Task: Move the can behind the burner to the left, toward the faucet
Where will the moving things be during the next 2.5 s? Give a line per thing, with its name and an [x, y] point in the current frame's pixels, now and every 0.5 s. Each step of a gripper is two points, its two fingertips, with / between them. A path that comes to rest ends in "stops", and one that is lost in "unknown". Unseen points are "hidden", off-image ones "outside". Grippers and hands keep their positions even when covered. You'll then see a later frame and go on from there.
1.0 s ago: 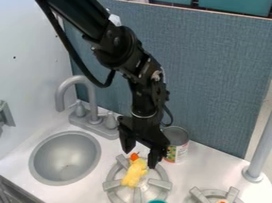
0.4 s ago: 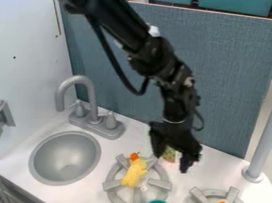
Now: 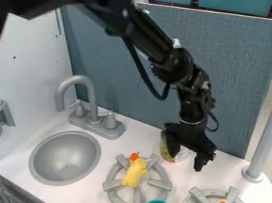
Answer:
tin can with colorful label: [175, 145] [175, 145] [167, 140] [152, 131] [149, 130] [149, 130]
black robot gripper: [173, 156]/[198, 170] [182, 156]/[207, 168] [178, 153]/[201, 165] [154, 146]/[176, 156] [137, 146]/[160, 155] [129, 138]/[154, 147]

